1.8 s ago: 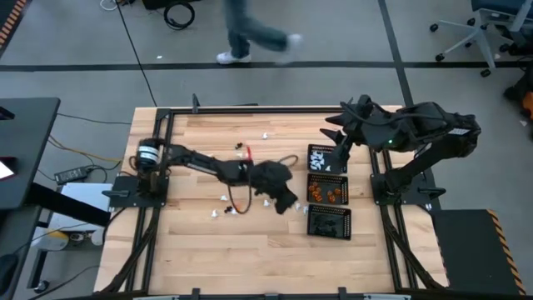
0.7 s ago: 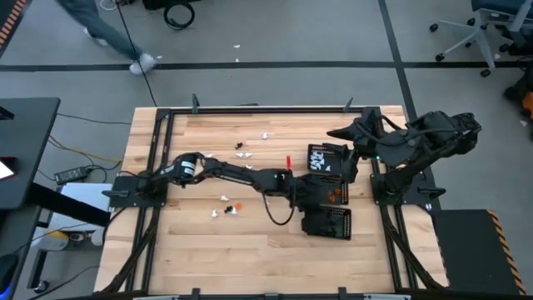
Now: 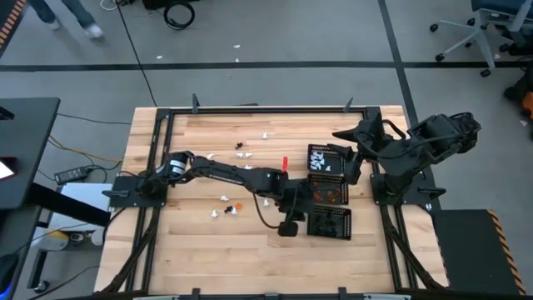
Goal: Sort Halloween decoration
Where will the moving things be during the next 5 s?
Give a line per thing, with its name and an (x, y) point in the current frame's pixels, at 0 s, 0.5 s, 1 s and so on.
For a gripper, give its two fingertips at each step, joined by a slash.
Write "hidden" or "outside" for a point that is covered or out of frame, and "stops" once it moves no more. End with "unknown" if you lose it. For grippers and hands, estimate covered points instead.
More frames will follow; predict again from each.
robot's left gripper: (304, 221)/(304, 221) (288, 213)/(288, 213) (270, 210)/(270, 210) (242, 206)/(242, 206) (212, 205)/(212, 211) (213, 208)/(211, 221) (217, 208)/(215, 220) (217, 211)/(216, 219) (217, 213)/(217, 217) (219, 213)/(219, 216) (202, 196)/(205, 202)
robot's right gripper: (328, 145)/(333, 135) (329, 146)/(333, 135) (308, 141)/(314, 132) (275, 148)/(282, 141) (273, 146)/(279, 138) (272, 152)/(277, 143) (270, 155)/(275, 146) (269, 156)/(274, 147) stops

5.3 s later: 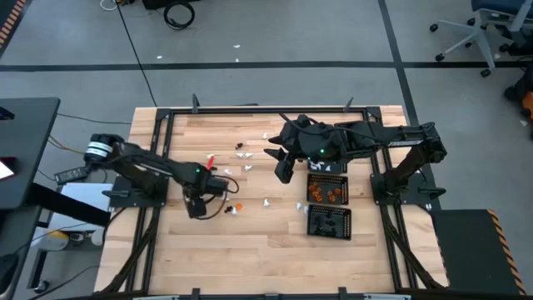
robot's left gripper: (193, 191)/(195, 203) (186, 193)/(185, 205) (187, 195)/(186, 203) (189, 196)/(188, 202) (193, 197)/(193, 202) (213, 190)/(214, 196) (205, 189)/(208, 197) (193, 191)/(201, 201) (196, 195)/(203, 201) (200, 193)/(205, 197) (201, 195)/(202, 195)

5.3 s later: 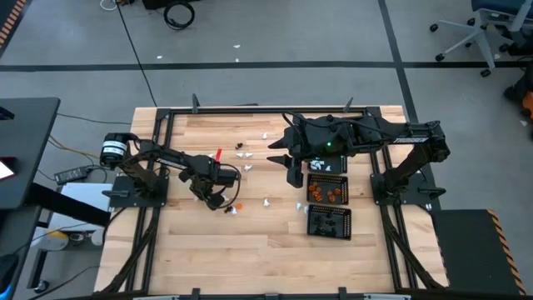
white ghost figurine: (197, 197) hidden hidden hidden hidden (239, 201) stops
white ghost figurine: (225, 198) hidden hidden hidden (250, 181) (250, 181) (250, 181) hidden hidden hidden hidden
robot's left gripper: (201, 195)/(201, 196) (202, 196)/(202, 196) (215, 192)/(216, 192) (237, 185)/(237, 186) (234, 191)/(234, 192) (230, 188)/(230, 188) (229, 182)/(229, 182) stops
robot's right gripper: (268, 158)/(269, 147) (270, 162)/(272, 151) (280, 160)/(283, 150) (280, 182)/(282, 173) (265, 188)/(267, 180) (249, 189)/(253, 177) (244, 186)/(248, 174) (246, 186)/(248, 176) (247, 184)/(248, 182) (248, 183)/(248, 181) (248, 176)/(249, 174)

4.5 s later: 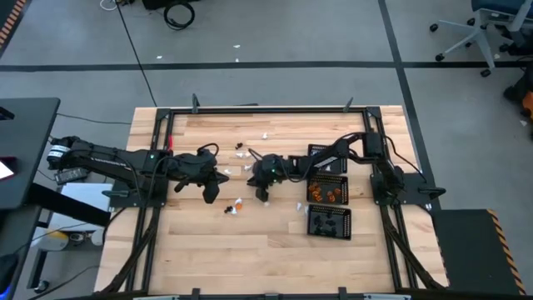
robot's left gripper: (229, 179)/(229, 179) (229, 179)/(229, 179) (229, 179)/(229, 179) (227, 179)/(227, 179) (227, 179)/(227, 179) (228, 179)/(228, 179) (227, 179)/(227, 179) (227, 179)/(227, 179) (228, 186)/(228, 186) (234, 197)/(234, 197) (235, 197)/(235, 197)
robot's right gripper: (248, 183)/(248, 181) (248, 176)/(249, 174) (252, 176)/(253, 175) (275, 158)/(275, 158) (280, 177)/(281, 169) (280, 183)/(278, 173) (282, 185)/(280, 176) (282, 184)/(282, 181) (281, 184)/(281, 182) (274, 190)/(273, 187) (272, 191)/(272, 189)

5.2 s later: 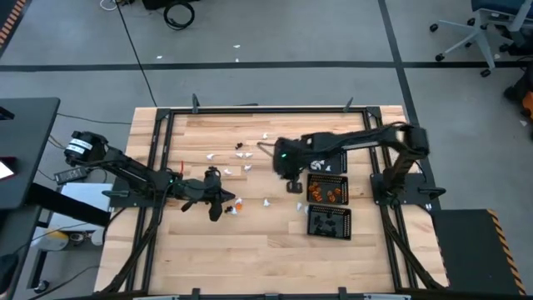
black spider figurine: (228, 209) (228, 209) (228, 209) (228, 209) (228, 209) (228, 209) (228, 209) (228, 209) (230, 208) (253, 203) (287, 207)
robot's left gripper: (235, 197)/(235, 197) (236, 197)/(236, 197) (236, 197)/(236, 197) (235, 197)/(235, 197) (230, 205)/(230, 208) (224, 205)/(225, 215) (229, 208)/(229, 217) (227, 209)/(227, 211) (228, 209)/(228, 210) (242, 205)/(242, 206) (288, 207)/(288, 208)
robot's right gripper: (280, 180)/(280, 177) (317, 158)/(318, 156) (322, 160)/(324, 155) (278, 186)/(279, 180) (262, 211)/(263, 199) (254, 210)/(257, 198) (255, 211)/(257, 201) (258, 209)/(260, 198) (263, 195)/(266, 184) (266, 187)/(269, 177) (298, 168)/(304, 159)

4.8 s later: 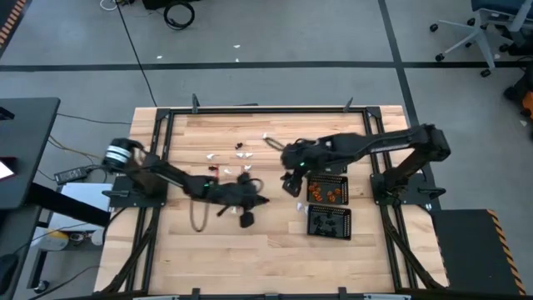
white ghost figurine: hidden (239, 201) (239, 201) hidden hidden hidden hidden hidden hidden (212, 198) (212, 198)
white ghost figurine: (233, 212) (233, 212) (233, 212) (233, 212) hidden hidden hidden hidden hidden (219, 203) (219, 203)
black spider figurine: (267, 201) (316, 216) hidden (327, 223) stops
orange pumpkin figurine: (238, 206) (238, 206) (238, 206) (238, 206) hidden (237, 208) (236, 208) hidden (243, 208) (268, 197) (300, 187)
robot's left gripper: (265, 201)/(266, 202) (317, 216)/(317, 217) (325, 211)/(325, 218) (287, 205)/(287, 210) (250, 200)/(250, 207) (239, 202)/(238, 211) (239, 202)/(239, 211) (240, 207)/(240, 211) (246, 207)/(246, 210) (266, 195)/(266, 199) (311, 181)/(311, 185)
robot's right gripper: (280, 179)/(285, 169) (313, 155)/(319, 146) (319, 150)/(325, 140) (319, 145)/(326, 136) (312, 143)/(320, 134) (294, 155)/(301, 146) (289, 160)/(296, 151) (289, 160)/(296, 151) (289, 160)/(296, 151) (298, 159)/(305, 150) (312, 148)/(318, 140)

